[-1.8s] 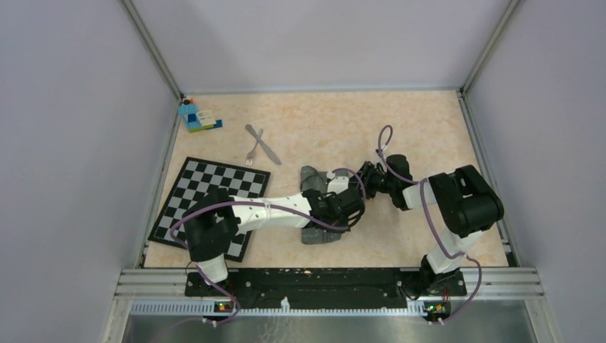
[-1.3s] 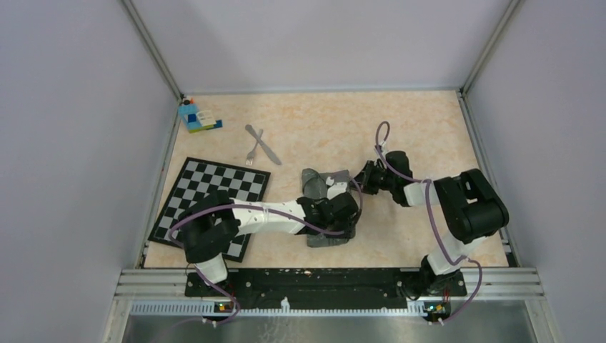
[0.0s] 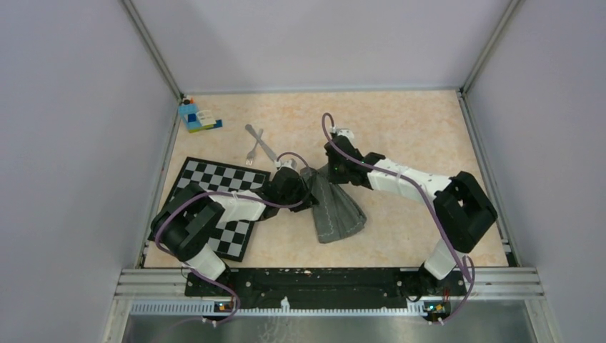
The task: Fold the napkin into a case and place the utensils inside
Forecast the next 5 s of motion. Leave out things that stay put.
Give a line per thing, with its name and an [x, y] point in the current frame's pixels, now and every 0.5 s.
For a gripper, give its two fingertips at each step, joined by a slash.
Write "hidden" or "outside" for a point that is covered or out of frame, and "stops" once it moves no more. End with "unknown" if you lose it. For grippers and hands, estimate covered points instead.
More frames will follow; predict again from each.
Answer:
dark grey napkin: [332, 206] [328, 207] [324, 208] stops
robot's left gripper: [315, 204]/[318, 203] [316, 204]/[317, 204] [313, 207]/[313, 207] [312, 209]/[313, 208] [304, 209]/[317, 206] [310, 204]/[312, 203] [309, 206]/[309, 206] [309, 206]/[309, 206] [309, 207]/[309, 207] [304, 209]/[310, 207] [285, 187]/[292, 186]
robot's right gripper: [331, 177]/[331, 177] [313, 187]/[314, 187] [308, 192]/[308, 192] [310, 190]/[310, 191] [312, 191]/[312, 191] [307, 187]/[312, 193] [309, 186]/[318, 183] [306, 184]/[312, 180] [301, 187]/[306, 182] stops

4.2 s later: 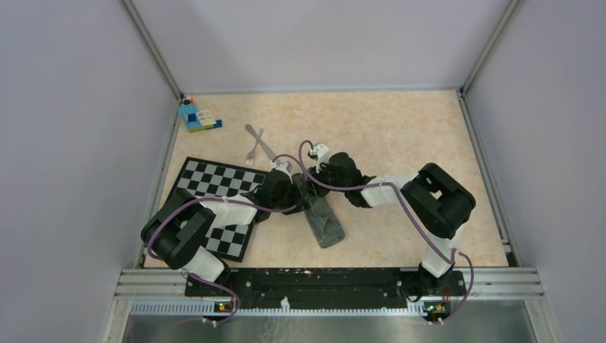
robot's left gripper: [309, 207]/[309, 207] [288, 205]/[301, 201] [290, 183]/[295, 183] [297, 183]/[304, 184] [298, 183]/[299, 183] [298, 181]/[298, 181] [299, 182]/[299, 182] [299, 184]/[299, 184] [297, 184]/[297, 184] stops
robot's right gripper: [303, 187]/[306, 185] [303, 186]/[303, 186] [307, 183]/[307, 183] [307, 183]/[308, 183] [307, 183]/[307, 183] [306, 189]/[306, 189] [303, 194]/[304, 194] [302, 195]/[302, 195] [297, 192]/[297, 192] [295, 194]/[295, 194] [291, 194]/[291, 194]

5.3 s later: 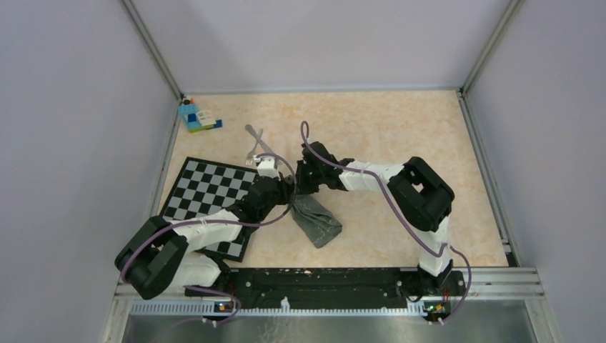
dark grey napkin: [312, 214] [309, 215] [308, 215] [307, 214] [306, 214] [306, 213] [305, 212] [308, 208] [322, 209] [325, 210] [328, 209]
robot's left gripper: [291, 186]/[291, 186] [281, 193]/[290, 191] [272, 199]/[281, 195] [271, 201]/[275, 198] [277, 204]/[277, 204] [277, 202]/[277, 202] [277, 204]/[277, 204] [283, 199]/[283, 199] [277, 200]/[280, 198] [289, 202]/[291, 201] [292, 198]/[296, 197]
robot's right gripper: [289, 193]/[289, 193] [286, 197]/[287, 197] [285, 198]/[290, 198] [285, 194]/[286, 194] [282, 197]/[282, 197] [284, 189]/[286, 189] [284, 188]/[285, 189] [275, 193]/[276, 193] [292, 197]/[295, 197] [295, 198]/[295, 198] [302, 193]/[309, 192]

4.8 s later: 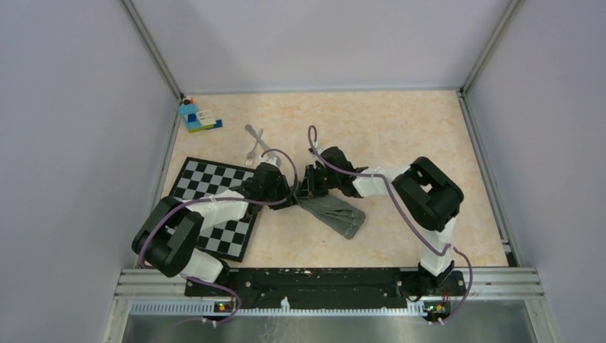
dark grey napkin: [329, 209] [328, 208] [324, 208] [321, 208] [320, 209] [319, 212] [307, 213] [310, 209] [319, 205] [323, 207] [325, 209]
robot's left gripper: [294, 202]/[296, 201] [287, 197]/[295, 194] [272, 191]/[280, 187] [269, 193]/[277, 189] [268, 195]/[276, 191] [266, 195]/[273, 191] [265, 193]/[272, 189] [267, 195]/[275, 192] [288, 200]/[295, 197] [312, 178]/[316, 176] [313, 179]/[317, 177]
robot's right gripper: [296, 196]/[298, 196] [309, 209]/[321, 194] [320, 228]/[330, 211] [319, 221]/[329, 205] [317, 213]/[323, 205] [315, 211]/[316, 211] [297, 209]/[297, 209] [308, 201]/[308, 201] [333, 189]/[339, 194] [334, 220]/[335, 220] [328, 214]/[331, 214]

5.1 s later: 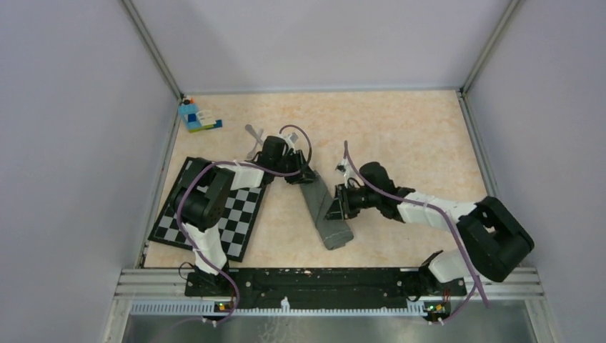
dark grey napkin: [326, 209] [327, 211] [335, 203] [363, 188] [373, 187] [398, 181] [418, 171] [428, 176] [442, 184] [447, 187] [452, 190]
robot's left gripper: [313, 179]/[317, 178] [313, 180]/[317, 178] [309, 170]/[317, 168] [297, 172]/[304, 172] [296, 179]/[303, 180] [297, 184]/[304, 186] [298, 186]/[304, 188] [296, 187]/[302, 190] [294, 189]/[301, 192] [289, 186]/[299, 190] [278, 173]/[291, 181]
robot's right gripper: [323, 219]/[325, 218] [323, 225]/[324, 225] [350, 222]/[353, 223] [371, 150]/[386, 151] [361, 188]/[361, 188] [414, 178]/[414, 178] [402, 153]/[404, 153] [378, 163]/[383, 163] [407, 198]/[421, 201] [401, 198]/[417, 204] [428, 200]/[443, 210]

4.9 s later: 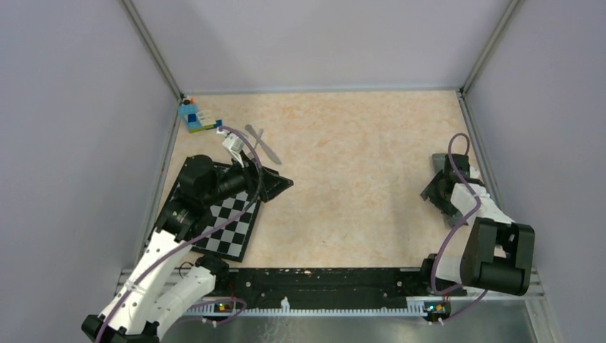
silver knife: [263, 144] [263, 144] [263, 144] [263, 144] hidden hidden [321, 208] [323, 213] [322, 212] [315, 196] [314, 193]
robot's left gripper: [279, 173]/[292, 180] [260, 172]/[278, 176] [233, 174]/[255, 172] [230, 178]/[252, 174] [228, 178]/[250, 174] [282, 197]/[297, 188] [312, 194]/[321, 215] [332, 212]/[331, 231] [330, 215]/[330, 215] [321, 184]/[321, 184] [317, 180]/[317, 180]
robot's right gripper: [428, 200]/[442, 211] [326, 144]/[340, 141] [276, 159]/[287, 155] [267, 161]/[278, 154] [283, 170]/[283, 169] [328, 205]/[329, 205] [334, 218]/[335, 218] [335, 227]/[336, 227] [334, 211]/[344, 209] [320, 203]/[329, 199] [310, 202]/[317, 197]

